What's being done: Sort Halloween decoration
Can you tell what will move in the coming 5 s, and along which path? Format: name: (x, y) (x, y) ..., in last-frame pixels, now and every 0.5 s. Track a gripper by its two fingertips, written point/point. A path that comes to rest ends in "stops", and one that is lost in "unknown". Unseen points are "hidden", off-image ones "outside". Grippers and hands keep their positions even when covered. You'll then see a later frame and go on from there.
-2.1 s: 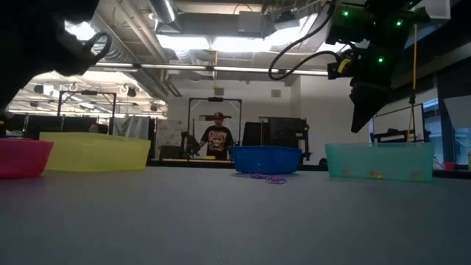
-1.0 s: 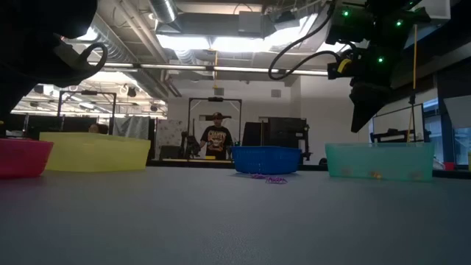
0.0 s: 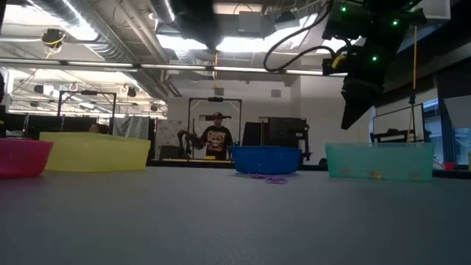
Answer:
robot's left gripper: (217, 55)/(218, 45) (283, 36)/(283, 24) (291, 118)/(288, 116) (278, 145)/(270, 147) (275, 158)/(265, 161) (272, 163)/(261, 165) (278, 160)/(268, 163) (302, 149)/(295, 157) (293, 151)/(285, 159) (296, 148)/(288, 156) (305, 145)/(297, 154)
robot's right gripper: (343, 129)/(346, 125) (340, 128)/(343, 124) (341, 128)/(343, 124) (341, 129)/(344, 125) (346, 131)/(348, 126) (370, 136)/(369, 129) (359, 138)/(365, 134) (349, 143)/(356, 143) (345, 147)/(352, 146) (335, 138)/(343, 137) (344, 133)/(350, 140)

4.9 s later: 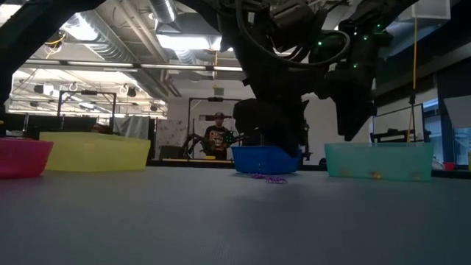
robot's left gripper: (305, 145)/(298, 153) (296, 150)/(287, 158) (280, 155)/(271, 162) (268, 162)/(257, 167) (262, 166)/(251, 168) (263, 177)/(252, 180) (258, 178)/(249, 180) (254, 179)/(246, 181) (252, 180)/(246, 181) (252, 180)/(246, 181) (251, 177)/(245, 177)
robot's right gripper: (341, 136)/(347, 141) (392, 139)/(392, 141) (441, 131)/(434, 131) (420, 101)/(418, 104) (417, 113)/(416, 116) (403, 115)/(403, 118) stops

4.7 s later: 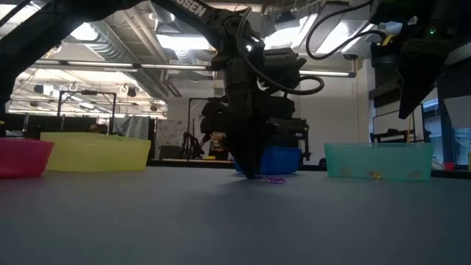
purple toy spider: (255, 177) (250, 176) (245, 176) (240, 176) (241, 176) (242, 177) (286, 182) (389, 193) stops
robot's left gripper: (252, 181)/(247, 182) (250, 176)/(244, 176) (248, 175)/(242, 175) (244, 174)/(239, 175) (239, 181)/(235, 182) (244, 183)/(238, 184) (242, 183)/(239, 184) (242, 184)/(240, 184) (240, 173)/(237, 173) (233, 74)/(229, 69) (176, 49)/(174, 42)
robot's right gripper: (403, 114)/(403, 118) (402, 114)/(402, 118) (401, 114)/(402, 118) (401, 114)/(402, 118) (401, 114)/(402, 118) (401, 114)/(402, 118) (401, 114)/(402, 118) (401, 114)/(402, 118) (363, 74)/(360, 89) (371, 60)/(357, 82) (385, 124)/(362, 134)

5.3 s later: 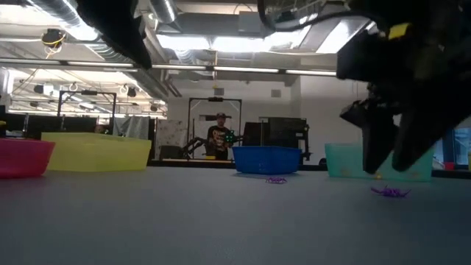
robot's left gripper: (152, 67)/(149, 62) (147, 76)/(145, 71) (146, 76)/(144, 71) (146, 76)/(144, 71) (146, 76)/(144, 71) (146, 76)/(144, 71) (151, 60)/(149, 52) (136, 11)/(131, 2) outside outside outside
robot's right gripper: (394, 170)/(368, 172) (400, 192)/(369, 190) (409, 210)/(376, 206) (397, 211)/(381, 208) (397, 210)/(383, 208) (354, 160)/(342, 162) (271, 76)/(266, 84) outside outside outside outside

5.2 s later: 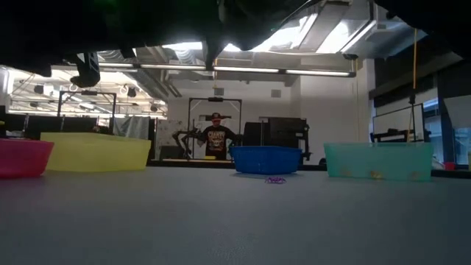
purple toy spider: (276, 180) (276, 180) (276, 180) (276, 180) (276, 180) (276, 180) (276, 180) (277, 180) (274, 180) (263, 178) (251, 177)
robot's left gripper: outside outside (132, 2)/outside (142, 46)/(139, 41) (145, 49)/(143, 44) stops
robot's right gripper: outside outside (208, 37)/(206, 46) (296, 117)/(272, 117) (291, 159)/(267, 158) (289, 173)/(260, 169) (294, 186)/(266, 182) (293, 186)/(268, 183) (288, 186)/(273, 184) (278, 181)/(266, 180) (260, 172)/(249, 173)

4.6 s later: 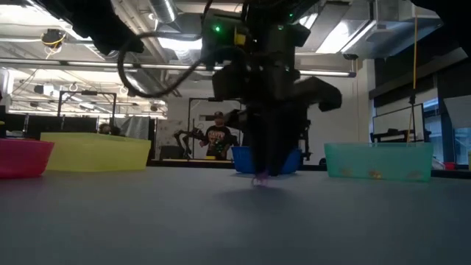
purple toy spider: (261, 178) (248, 177) (240, 176) (240, 176) (240, 176) (241, 179) (241, 182) (241, 182) (240, 182) stops
robot's left gripper: (145, 50)/(143, 45) (145, 50)/(143, 45) (145, 50)/(143, 45) (125, 54)/(120, 43) (123, 97)/(114, 81) (164, 116)/(157, 104) (161, 121)/(153, 109) (161, 121)/(153, 109) (161, 120)/(153, 108) (159, 120)/(151, 108) (138, 100)/(129, 88)
robot's right gripper: (273, 176)/(261, 176) (260, 172)/(249, 172) (250, 168)/(240, 169) (250, 168)/(240, 169) (250, 168)/(240, 169) (250, 167)/(240, 169) (246, 166)/(236, 168) (249, 177)/(238, 177) (245, 177)/(229, 175) (248, 184)/(233, 182) (248, 188)/(234, 185)

